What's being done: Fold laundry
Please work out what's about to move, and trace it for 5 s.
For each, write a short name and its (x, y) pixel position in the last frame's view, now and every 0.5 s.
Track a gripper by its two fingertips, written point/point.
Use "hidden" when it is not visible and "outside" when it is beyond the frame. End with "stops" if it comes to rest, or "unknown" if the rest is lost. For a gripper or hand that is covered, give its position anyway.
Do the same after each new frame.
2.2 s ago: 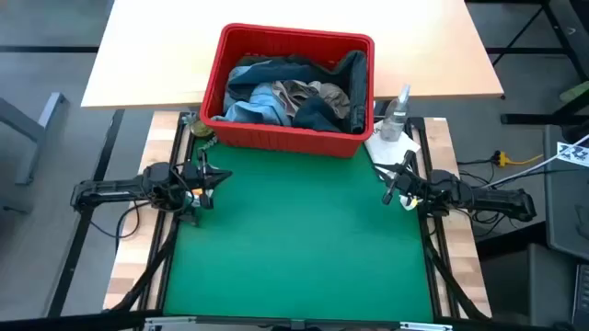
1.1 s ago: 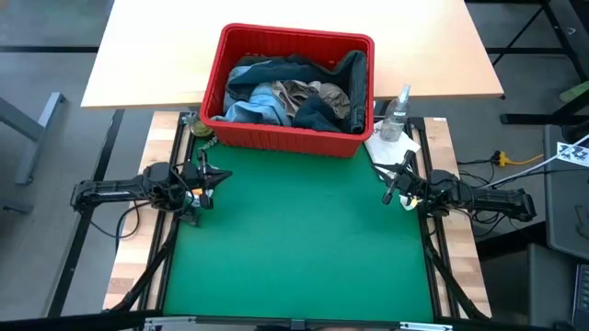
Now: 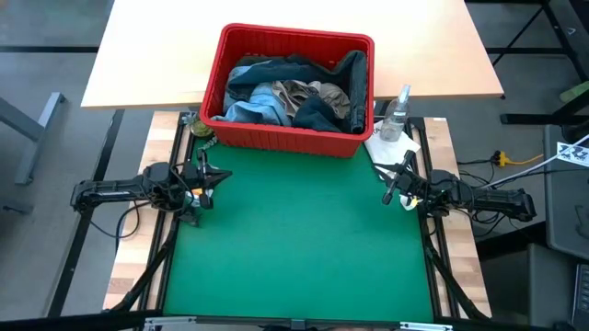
left gripper: (232, 172)/(232, 174) (225, 165)/(225, 166) (218, 154)/(219, 159) (219, 140)/(223, 148) (237, 115)/(244, 124) (254, 93)/(262, 103) (261, 81)/(270, 92) (260, 81)/(266, 92) (255, 84)/(261, 95) (253, 87)/(257, 94) (258, 84)/(260, 89)

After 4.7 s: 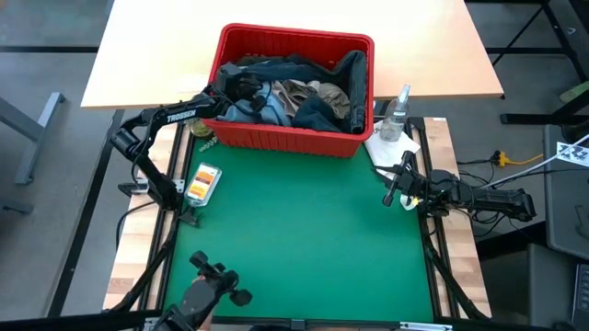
left gripper: (252, 88)/(255, 93) (262, 82)/(263, 86) (283, 72)/(283, 76) (303, 62)/(303, 65) (306, 64)/(306, 68) stops
right gripper: (374, 166)/(375, 172) (374, 166)/(375, 172) (375, 163)/(374, 168) (379, 154)/(375, 165) (395, 137)/(385, 151) (378, 122)/(368, 139) (366, 122)/(358, 136) (355, 119)/(349, 130) (351, 113)/(346, 123) (353, 114)/(349, 122) (355, 115)/(351, 120)

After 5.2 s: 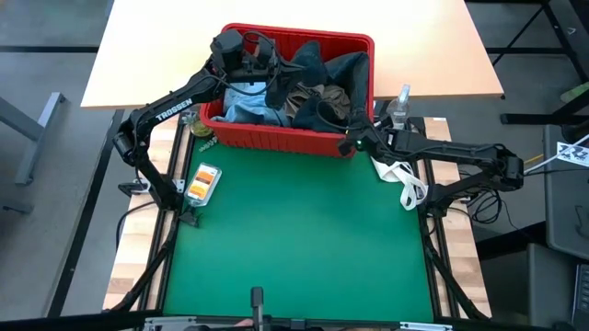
dark blue jeans: (320, 83) (320, 81) (315, 79) (301, 86) (302, 96) (299, 112) (313, 143) (308, 154) (304, 163) (304, 167) (308, 169)
beige garment: (316, 99) (316, 99) (315, 97) (320, 97) (323, 106) (320, 107) (323, 109) stops
left gripper: (305, 68)/(305, 72) (303, 67)/(303, 70) (292, 55)/(292, 59) (260, 57)/(260, 61) (219, 68)/(219, 72) (164, 89)/(163, 93) (166, 123)/(165, 127) (194, 130)/(193, 133) (177, 166)/(175, 169) (175, 175)/(172, 178) (187, 188)/(179, 192)
right gripper: (355, 116)/(352, 120) (355, 111)/(353, 115) (367, 95)/(365, 98) (382, 96)/(380, 99) (401, 107)/(400, 110) (446, 111)/(445, 115) (461, 123)/(461, 127) (427, 125)/(426, 129) (428, 153)/(429, 156) (404, 165)/(405, 168) (400, 170)/(401, 174)

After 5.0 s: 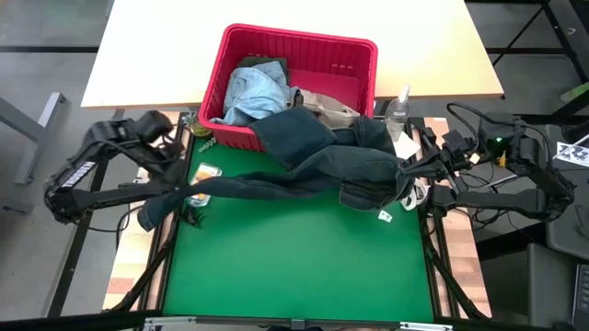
dark blue jeans: (308, 169) (307, 172) (306, 176) (306, 176) (306, 176) (303, 181) (302, 191) stops
left gripper: (187, 188)/(179, 192) (200, 183)/(191, 188) (214, 177)/(202, 184) (221, 193)/(208, 198) (231, 198)/(216, 202) (225, 213)/(220, 215) (218, 239)/(211, 240) (235, 236)/(223, 242) (243, 233)/(232, 240) (242, 232)/(238, 235) (242, 228)/(238, 231)
right gripper: (400, 170)/(401, 174) (400, 170)/(401, 174) (399, 170)/(400, 174) (399, 170)/(400, 174) (399, 170)/(400, 174) (408, 174)/(408, 177) (425, 185)/(426, 189) stops

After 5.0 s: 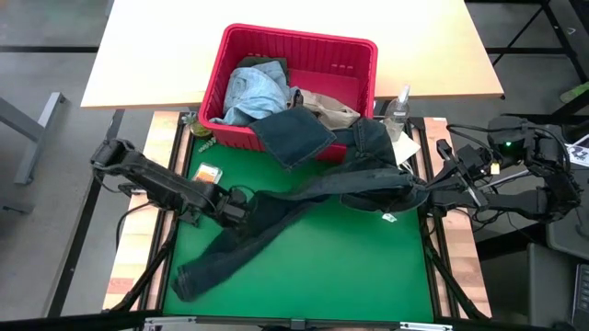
dark blue jeans: (302, 191) (307, 175) (310, 179) (312, 181) stops
left gripper: (242, 228)/(238, 231) (227, 196)/(223, 198) (224, 214)/(221, 216) (225, 229)/(221, 231) (226, 240)/(222, 242) (229, 246)/(222, 248) (248, 222)/(237, 232) (276, 185)/(268, 197) (298, 167)/(291, 178) (308, 155)/(301, 166) (305, 153)/(297, 164)
right gripper: (421, 187)/(422, 190) (421, 185)/(422, 189) (435, 199)/(436, 202) (433, 197)/(437, 204) (426, 191)/(433, 203) (415, 186)/(424, 203) (406, 180)/(413, 194) (395, 172)/(402, 185) (388, 167)/(397, 181) (383, 164)/(392, 178) (381, 165)/(390, 178)

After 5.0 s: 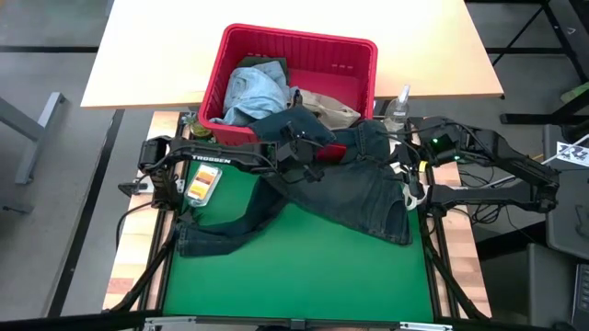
left gripper: (305, 153)/(297, 164) (296, 150)/(291, 156) (303, 147)/(297, 154) (309, 144)/(304, 152) (302, 139)/(297, 145) (294, 134)/(290, 138) (289, 133)/(285, 136) (284, 140)/(280, 143) (276, 148)/(269, 151) (275, 155)/(263, 158) (282, 164)/(269, 166)

